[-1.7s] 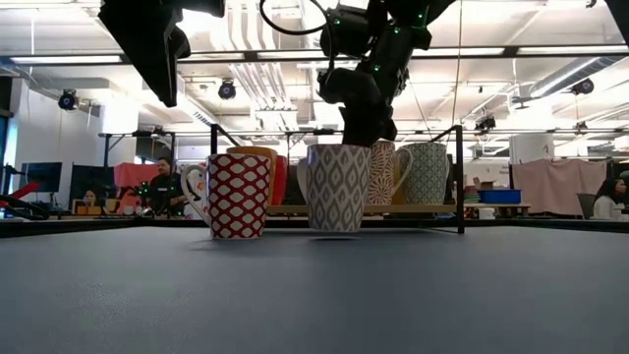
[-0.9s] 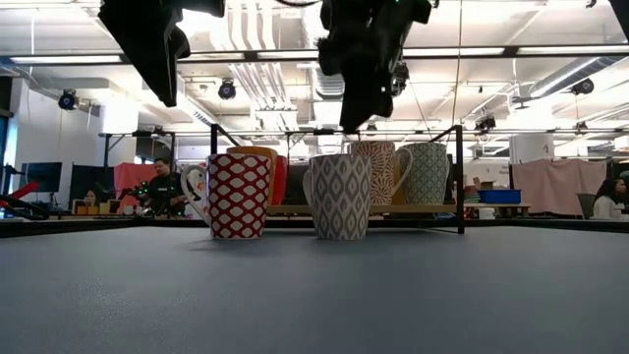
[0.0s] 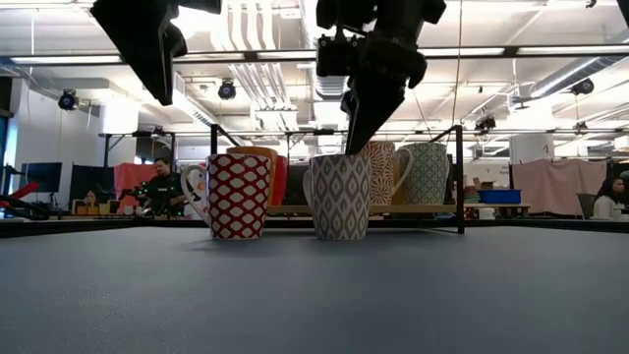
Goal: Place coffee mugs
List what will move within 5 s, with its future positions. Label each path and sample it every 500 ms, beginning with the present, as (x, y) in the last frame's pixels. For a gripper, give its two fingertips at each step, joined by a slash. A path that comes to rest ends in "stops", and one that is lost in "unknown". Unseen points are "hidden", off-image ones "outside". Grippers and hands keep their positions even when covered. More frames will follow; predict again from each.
gray diamond-patterned mug: (338, 197) (341, 196) (344, 196) (321, 164) (318, 156) (320, 159) (317, 163) (312, 169) (306, 173) (307, 175) (313, 176)
robot's right gripper: (347, 149)/(343, 153) (343, 161)/(341, 162) (340, 167)/(340, 167) (314, 129)/(314, 129) (314, 131)/(314, 131) (316, 134)/(316, 134) (310, 133)/(310, 133) (305, 148)/(305, 148) stops

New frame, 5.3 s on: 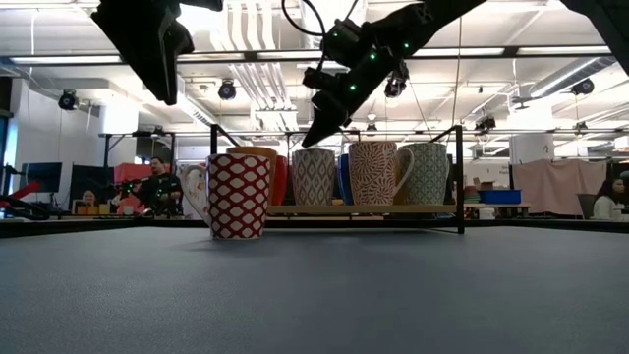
robot's left gripper: (172, 103)/(165, 99) (176, 104)/(170, 100) (176, 104)/(170, 100) (176, 104)/(170, 100) (180, 104)/(174, 101) (190, 101)/(186, 99) (226, 97)/(226, 95) (218, 142)/(219, 143) (226, 152)/(226, 152) (235, 164)/(234, 164) (259, 155)/(259, 155)
robot's right gripper: (303, 142)/(304, 142) (309, 131)/(310, 131) (317, 147)/(317, 147) (310, 158)/(311, 158) (314, 159)/(314, 159) (319, 141)/(320, 141) (371, 119)/(371, 120) (421, 108)/(421, 110) (461, 101)/(461, 103) (494, 113)/(493, 115) (516, 132)/(515, 134)

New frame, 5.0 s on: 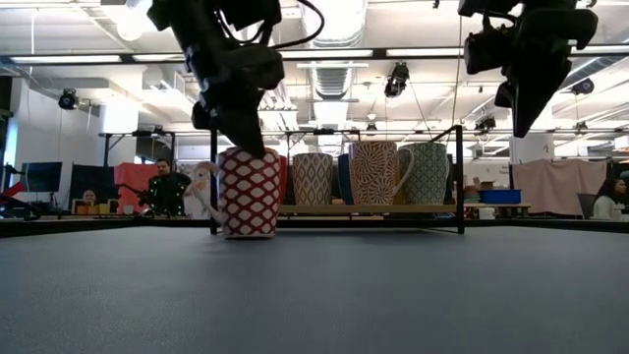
red and white patterned mug: (243, 193) (279, 191) (287, 196) (289, 196) (291, 196) (294, 188) (301, 175) (305, 172) (308, 169) (312, 169) (315, 172)
robot's left gripper: (259, 155)/(259, 155) (295, 150)/(295, 150) (311, 159)/(314, 156) (304, 148)/(311, 136) (281, 156)/(280, 153) (283, 167)/(281, 165) (314, 110)/(314, 110) (326, 130)/(326, 130) (316, 141)/(316, 141) (319, 149)/(319, 149) (323, 138)/(324, 138)
robot's right gripper: (516, 132)/(515, 134) (505, 130)/(503, 132) (505, 130)/(504, 132) (506, 130)/(504, 132) (501, 129)/(500, 131) (501, 129)/(499, 131) (499, 128)/(498, 130) (507, 138)/(505, 139) (511, 147)/(509, 149) stops

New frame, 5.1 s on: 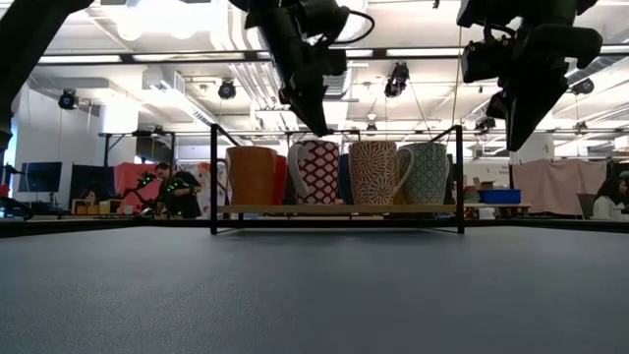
robot's left gripper: (321, 134)/(323, 133) (283, 88)/(284, 86) (214, 52)/(214, 47) (189, 66)/(187, 61) (183, 90)/(180, 85) (181, 104)/(178, 99) (179, 123)/(177, 120) (179, 117)/(177, 114) (172, 78)/(170, 72) (165, 57)/(162, 51) (168, 65)/(166, 59)
robot's right gripper: (509, 146)/(507, 148) (491, 127)/(489, 129) (457, 107)/(456, 109) (449, 91)/(448, 94) (462, 117)/(460, 120) (453, 125)/(452, 128) (452, 127)/(452, 130) (454, 112)/(453, 115) (466, 64)/(465, 68) (475, 44)/(474, 48) (482, 42)/(482, 45)

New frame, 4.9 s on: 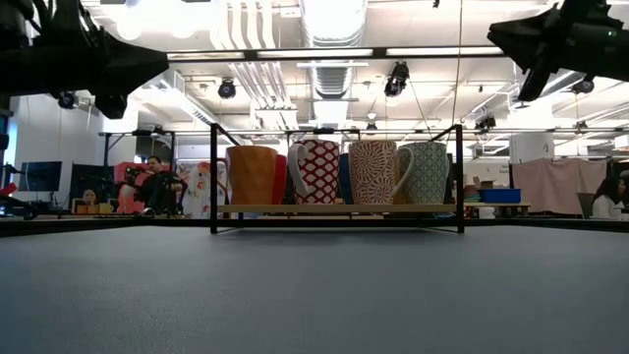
robot's left gripper: (167, 63)/(166, 58) (168, 69)/(168, 64) (174, 82)/(174, 77) (178, 89)/(178, 85) (180, 94)/(180, 90) stops
robot's right gripper: (480, 43)/(479, 47) (498, 27)/(497, 31) (494, 35)/(494, 39) stops

